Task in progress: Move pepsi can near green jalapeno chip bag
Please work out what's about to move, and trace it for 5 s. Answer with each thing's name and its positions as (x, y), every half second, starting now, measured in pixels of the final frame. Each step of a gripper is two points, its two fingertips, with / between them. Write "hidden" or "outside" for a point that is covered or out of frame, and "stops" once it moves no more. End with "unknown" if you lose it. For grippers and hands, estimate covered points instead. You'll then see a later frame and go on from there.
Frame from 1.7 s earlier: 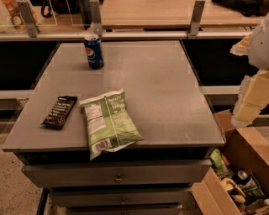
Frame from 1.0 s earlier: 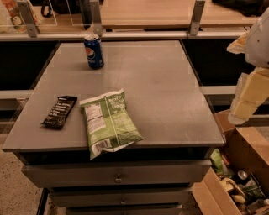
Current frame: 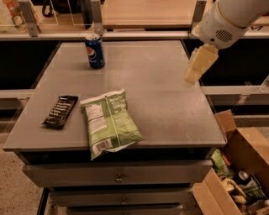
robot gripper: (187, 84)/(192, 33) (163, 77)/(179, 32) (150, 74)/(170, 33) (142, 72)/(163, 33) (134, 70)/(157, 34) (118, 64)/(140, 33) (101, 59)/(123, 32) (90, 57)/(109, 32) (83, 57)/(100, 34) (77, 57)/(92, 36) (77, 54)/(88, 39)

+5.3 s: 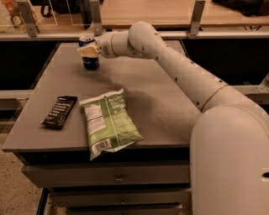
blue pepsi can: (89, 53) (98, 53) (104, 54) (110, 55) (113, 59) (114, 64) (111, 69) (104, 73) (102, 75) (102, 77) (101, 78)
robot gripper: (78, 51)/(87, 41) (88, 52)/(97, 41) (95, 54)/(103, 41) (101, 57)/(108, 41) (105, 63)/(111, 44) (106, 68)/(110, 48) (103, 74)/(108, 53) (96, 78)/(101, 57) (99, 81)/(103, 56) (105, 85)/(110, 53) (112, 88)/(117, 49)

